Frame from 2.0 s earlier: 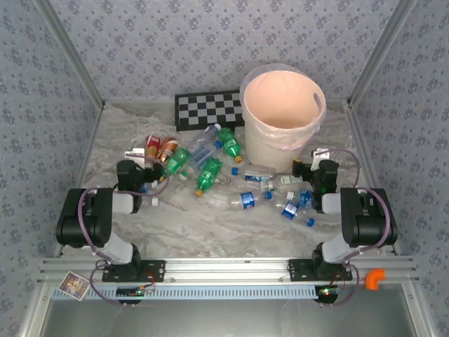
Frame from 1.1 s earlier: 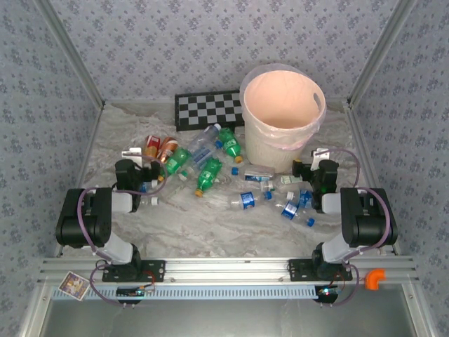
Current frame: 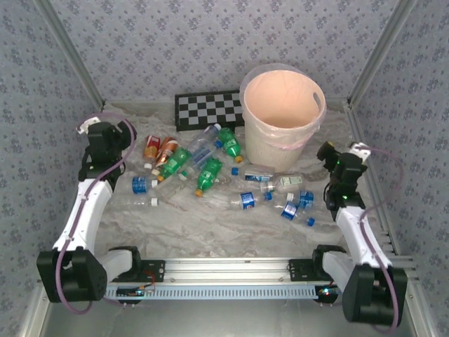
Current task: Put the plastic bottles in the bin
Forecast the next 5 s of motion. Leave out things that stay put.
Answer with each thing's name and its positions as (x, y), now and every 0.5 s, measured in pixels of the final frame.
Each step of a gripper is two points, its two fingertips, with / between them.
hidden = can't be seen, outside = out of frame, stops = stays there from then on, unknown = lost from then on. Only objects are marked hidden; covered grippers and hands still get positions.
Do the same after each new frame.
clear bottle with blue label and blue cap: (249, 200) (249, 200) (249, 200) (249, 200) (248, 202) (242, 201) (241, 202) (239, 204) (244, 190) (270, 151) (296, 111)
clear bottle with blue label and blue cap: (293, 212) (293, 212) (293, 212) (293, 212) (288, 213) (283, 224) stops
robot's left gripper: (101, 143)/(123, 126) (154, 167)/(178, 159) (159, 185)/(184, 179) (161, 192)/(185, 188) (158, 191)/(183, 187) (155, 193)/(180, 189) (155, 193)/(179, 189) (153, 194)/(178, 190) (150, 184)/(175, 180) (160, 176)/(183, 176) (162, 177)/(184, 179)
robot's right gripper: (330, 145)/(353, 159) (310, 160)/(329, 175) (267, 177)/(293, 181) (255, 186)/(276, 196) (247, 191)/(264, 203) (240, 190)/(256, 201) (239, 192)/(257, 203) (237, 193)/(250, 199) (240, 176)/(254, 181) (276, 128)/(291, 133) (302, 92)/(316, 99)

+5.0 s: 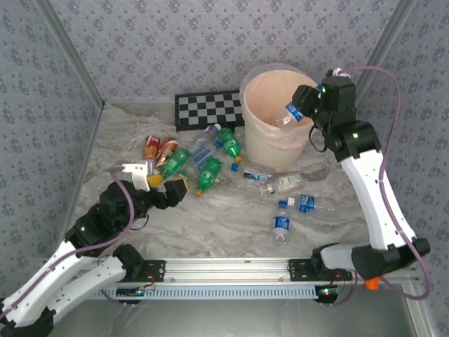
clear bottle with blue label and blue cap: (281, 223) (281, 223) (281, 223) (281, 223) (281, 223) (281, 223) (281, 222) (281, 220) (282, 212) (288, 177) (301, 135)
robot's left gripper: (162, 177)/(184, 179) (161, 178)/(184, 181) (163, 178)/(185, 180) (184, 181)/(205, 186) (201, 188)/(222, 196) (202, 187)/(223, 195) (203, 188)/(224, 196) (203, 188)/(224, 196) (202, 188)/(223, 196) (186, 182)/(208, 187) (182, 183)/(205, 187)
robot's right gripper: (302, 92)/(316, 100) (295, 79)/(320, 92) (291, 91)/(319, 102) (277, 131)/(307, 135) (277, 174)/(306, 176) (278, 208)/(301, 211) (272, 222)/(294, 226) (273, 224)/(287, 227) (271, 211)/(284, 213) (277, 186)/(292, 186) (293, 140)/(311, 139)

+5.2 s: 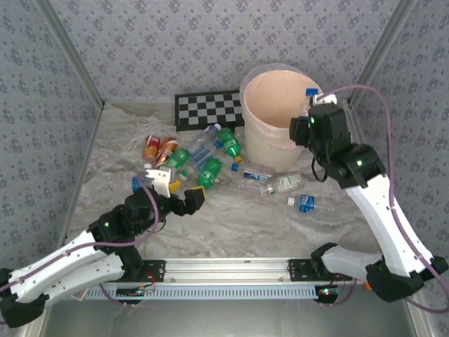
clear bottle with blue label and blue cap: (308, 116) (293, 86) (287, 87) hidden hidden hidden hidden hidden hidden hidden hidden
clear bottle with blue label and white cap: (312, 204) (312, 204) (312, 204) (312, 204) (312, 204) (312, 204) (312, 204) (312, 204) (312, 204) (314, 199) (318, 191)
robot's left gripper: (180, 182)/(202, 187) (171, 179)/(195, 186) (166, 169)/(192, 175) (173, 168)/(199, 175) (189, 169)/(214, 172) (215, 161)/(240, 164) (227, 163)/(251, 167) (232, 165)/(254, 175) (230, 172)/(250, 183) (227, 173)/(246, 185) (225, 171)/(244, 183)
robot's right gripper: (298, 122)/(316, 123) (287, 92)/(303, 94) (276, 87)/(299, 91) (268, 99)/(296, 103) (288, 129)/(316, 134) (295, 160)/(320, 168) (303, 184)/(326, 196) (303, 196)/(321, 215) (314, 193)/(324, 216) (313, 193)/(321, 215) (314, 195)/(320, 209)

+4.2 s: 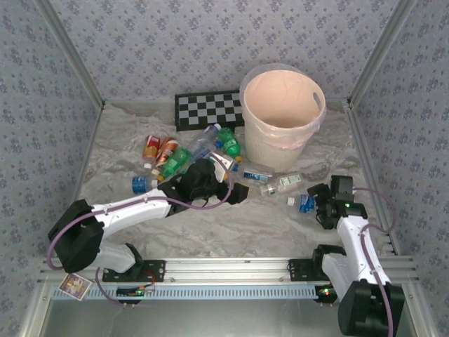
clear bottle with blue label and white cap: (312, 204) (316, 196) (320, 188) (323, 175) (320, 140) (303, 98) hidden hidden hidden hidden hidden
robot's left gripper: (228, 176)/(247, 187) (226, 172)/(245, 184) (221, 170)/(241, 181) (216, 167)/(237, 178) stops
robot's right gripper: (313, 194)/(322, 216) (312, 194)/(321, 215) (317, 192)/(323, 206) (324, 165)/(332, 177) (318, 126)/(329, 135) (296, 83)/(312, 88) (299, 80)/(317, 82) (283, 81)/(315, 83) (298, 111)/(330, 118) (308, 157)/(336, 168) (297, 175)/(319, 190)

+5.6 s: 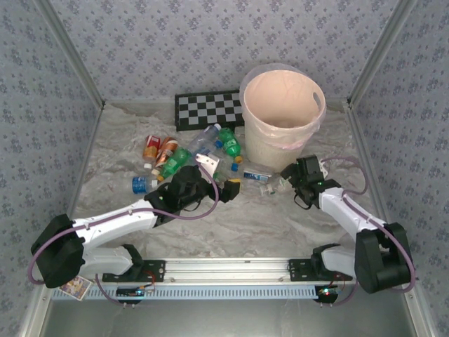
clear bottle with white and green label: (281, 184) (280, 185) (277, 192) (276, 193) (275, 194) (274, 194) (275, 191) (276, 194) (286, 183) (296, 173) (294, 133)
robot's right gripper: (288, 174)/(304, 191) (288, 175)/(303, 194) (293, 182)/(304, 194) (290, 179)/(305, 196) (287, 183)/(299, 205) (283, 183)/(293, 205) (283, 181)/(293, 201) (284, 183)/(291, 194) (290, 177)/(298, 188) (308, 151)/(319, 161) (317, 110)/(331, 118)

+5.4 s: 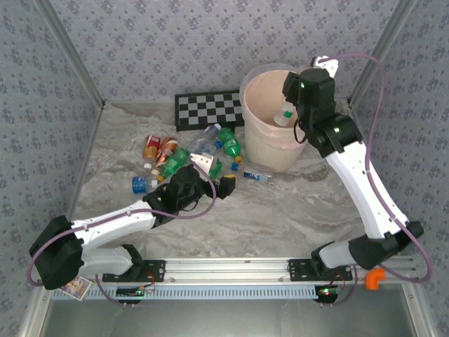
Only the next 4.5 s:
robot's left gripper: (210, 167)/(233, 175) (210, 166)/(232, 175) (210, 166)/(232, 175) (208, 165)/(231, 174) (201, 166)/(224, 172) (197, 164)/(220, 168) stops
robot's right gripper: (297, 76)/(314, 83) (284, 72)/(306, 77) (269, 88)/(301, 93) (264, 134)/(295, 133) (258, 168)/(286, 161) (247, 186)/(269, 174) (246, 180)/(267, 168) (235, 187)/(256, 174) (238, 185)/(259, 172) (238, 179)/(257, 165)

